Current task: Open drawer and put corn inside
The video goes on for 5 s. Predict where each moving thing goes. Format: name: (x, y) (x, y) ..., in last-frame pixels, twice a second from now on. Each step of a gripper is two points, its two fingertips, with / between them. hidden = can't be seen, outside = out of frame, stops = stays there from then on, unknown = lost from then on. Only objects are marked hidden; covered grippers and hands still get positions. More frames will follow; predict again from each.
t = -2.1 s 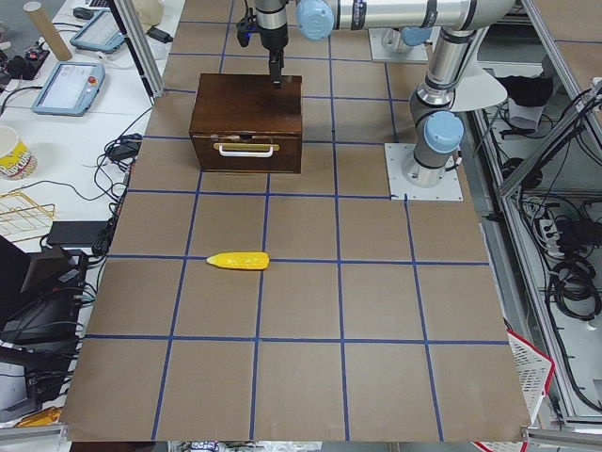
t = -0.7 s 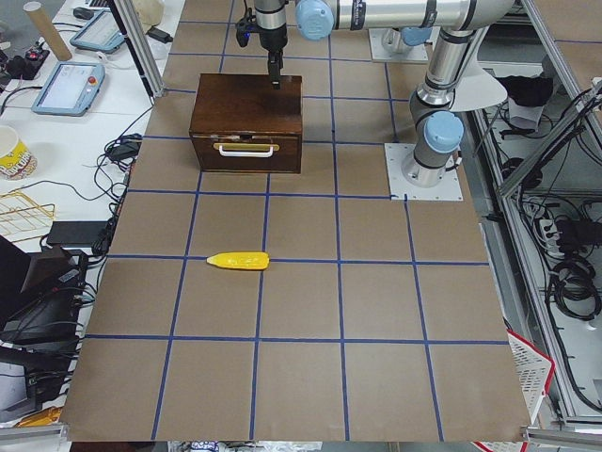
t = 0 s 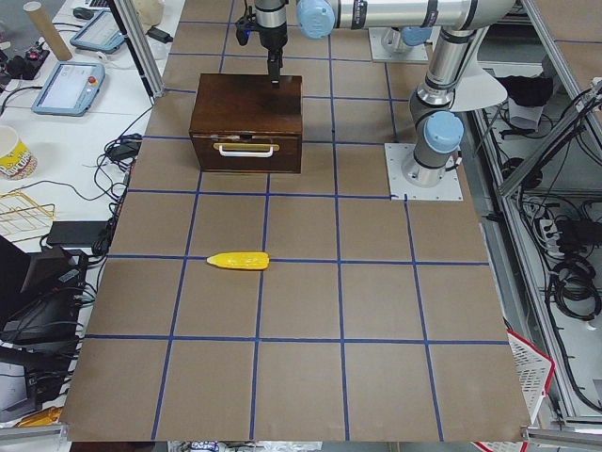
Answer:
robot's left gripper: (277, 88)/(279, 69) (276, 90)/(279, 70) (276, 89)/(279, 70) (275, 89)/(278, 69) (275, 89)/(278, 69) (272, 94)/(275, 75) (268, 110)/(269, 87) (265, 136)/(265, 110) (250, 157)/(254, 131) (243, 167)/(249, 141) (245, 172)/(250, 145)

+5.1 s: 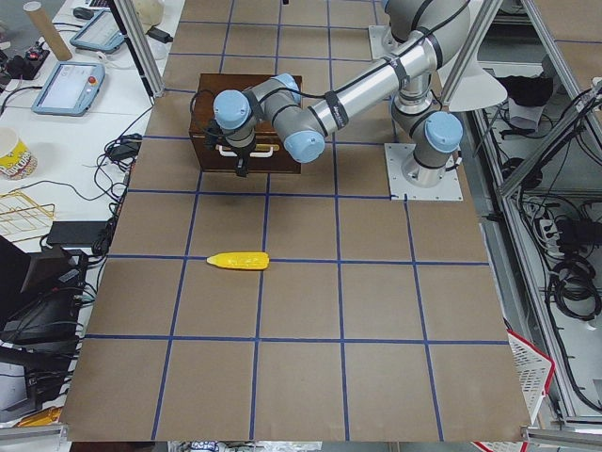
wooden drawer with white handle: (246, 148) (246, 148) (246, 148) (246, 148) (246, 148) (246, 148) (246, 151) (245, 154) (245, 157) (245, 160) (245, 162)
robot's left gripper: (246, 172)/(251, 146) (249, 174)/(253, 148) (249, 176)/(253, 150) (250, 178)/(253, 152) (248, 181)/(252, 155) (247, 183)/(250, 157) (247, 190)/(250, 164) (245, 193)/(248, 167) (245, 201)/(247, 174) (246, 206)/(248, 179) (248, 211)/(249, 184)

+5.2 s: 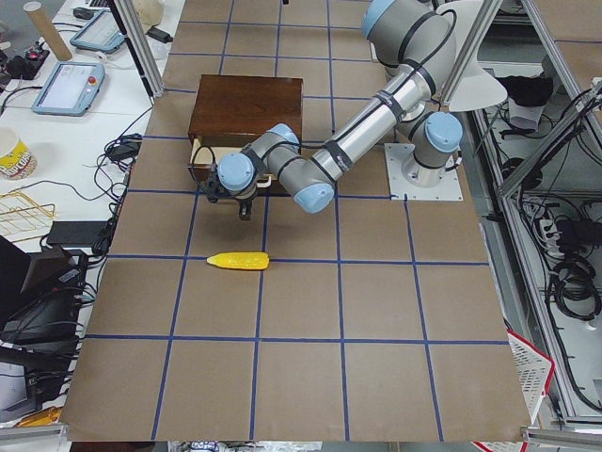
robot's left gripper: (248, 212)/(249, 184) (248, 212)/(249, 185) (248, 214)/(249, 186) (248, 216)/(250, 188) (248, 215)/(250, 188) (239, 218)/(242, 190) (232, 239)/(236, 212) (236, 257)/(239, 230) (238, 270)/(239, 244) (240, 273)/(240, 247) (241, 270)/(241, 251)

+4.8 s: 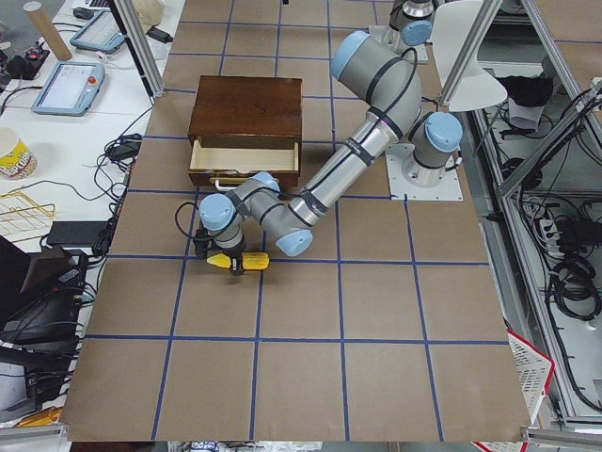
yellow corn cob: (239, 261) (237, 260) (232, 230) (226, 196) (223, 158) (226, 153) (230, 153) (233, 154) (235, 157) stops
robot's left gripper: (241, 273)/(240, 248) (239, 265)/(239, 253) (234, 249)/(234, 237) (227, 203)/(228, 195) (224, 162)/(225, 155) (228, 150)/(229, 143) (233, 156)/(232, 149) (237, 159)/(236, 153) (238, 162)/(238, 154) (238, 168)/(237, 143) (238, 164)/(237, 140)

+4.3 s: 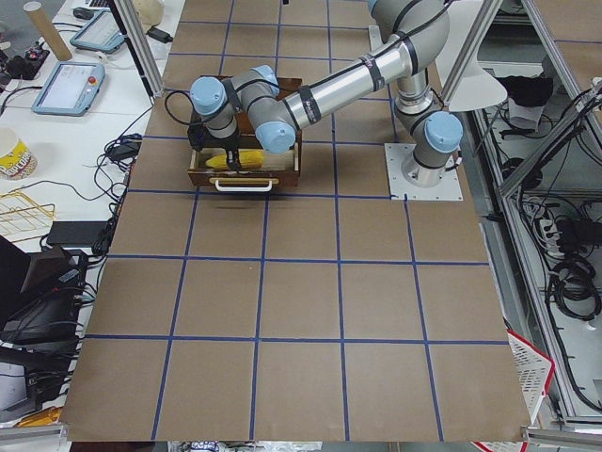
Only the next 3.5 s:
robot's left gripper: (239, 166)/(237, 149) (238, 167)/(236, 142) (239, 155)/(239, 130) (241, 114)/(246, 92) (260, 93)/(265, 73) (277, 88)/(281, 69) (281, 86)/(284, 67) (281, 85)/(284, 65)

